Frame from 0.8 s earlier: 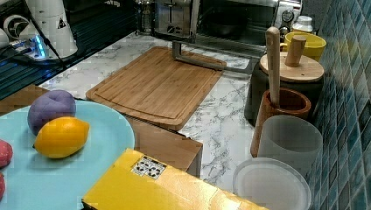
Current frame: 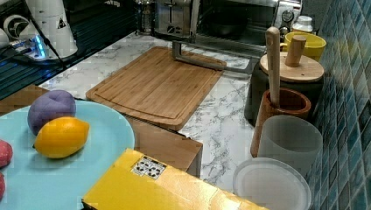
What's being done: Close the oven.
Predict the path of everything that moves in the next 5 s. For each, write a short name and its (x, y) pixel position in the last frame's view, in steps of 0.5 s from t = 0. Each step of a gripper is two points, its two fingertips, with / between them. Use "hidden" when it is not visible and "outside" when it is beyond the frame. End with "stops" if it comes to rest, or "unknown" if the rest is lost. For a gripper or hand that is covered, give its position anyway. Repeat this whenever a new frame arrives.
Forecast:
glass toaster oven door: (217, 54) (217, 54) (217, 54) (217, 54) (217, 54) (217, 54) (217, 54) (217, 54) (217, 54) (217, 52) (220, 44)
robot gripper: outside outside (194, 44)/(198, 43) (201, 55)/(206, 55) (209, 66)/(214, 66) (201, 64)/(207, 65) (194, 63)/(199, 63) (193, 62)/(198, 63) (196, 63)/(201, 63) (199, 60)/(204, 61) (204, 47)/(209, 47)

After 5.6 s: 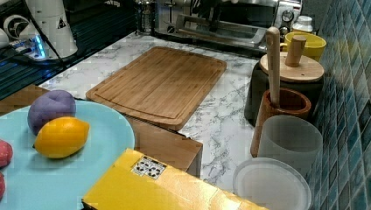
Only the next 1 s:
glass toaster oven door: (223, 34) (226, 28) (228, 25)
robot gripper: (211, 30)/(215, 31) (218, 19)/(222, 19) (223, 12)/(227, 12)

